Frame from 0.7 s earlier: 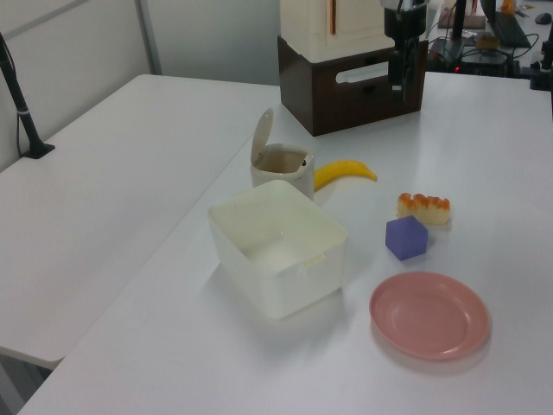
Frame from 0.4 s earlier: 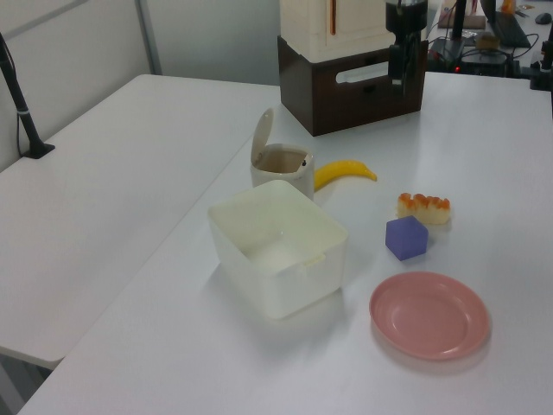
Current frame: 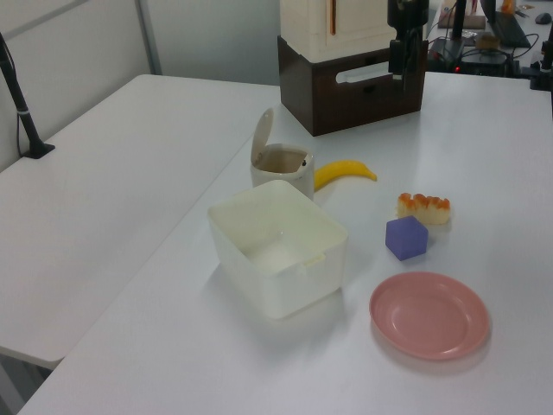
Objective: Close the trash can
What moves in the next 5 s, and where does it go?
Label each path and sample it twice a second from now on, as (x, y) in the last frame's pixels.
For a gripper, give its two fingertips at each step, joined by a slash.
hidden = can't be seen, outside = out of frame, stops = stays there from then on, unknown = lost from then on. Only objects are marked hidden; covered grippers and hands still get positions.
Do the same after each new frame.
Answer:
white trash can lid: (263, 135) (263, 135) (263, 135) (263, 135) (263, 135) (263, 135) (265, 135) (277, 150) (282, 158) stops
gripper: (410, 72)/(398, 90) (410, 72)/(398, 90) (406, 79)/(398, 94) (369, 94)/(369, 94) (296, 83)/(296, 83) (253, 92)/(253, 92) (257, 108)/(257, 108) (276, 140)/(276, 140) (283, 154)/(283, 155) stops

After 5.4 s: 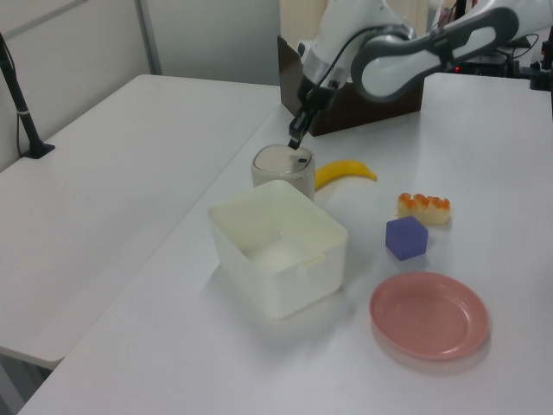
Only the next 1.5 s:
gripper: (293, 147)/(293, 147) (351, 116)/(341, 128) (392, 86)/(380, 104) (395, 78)/(383, 96)

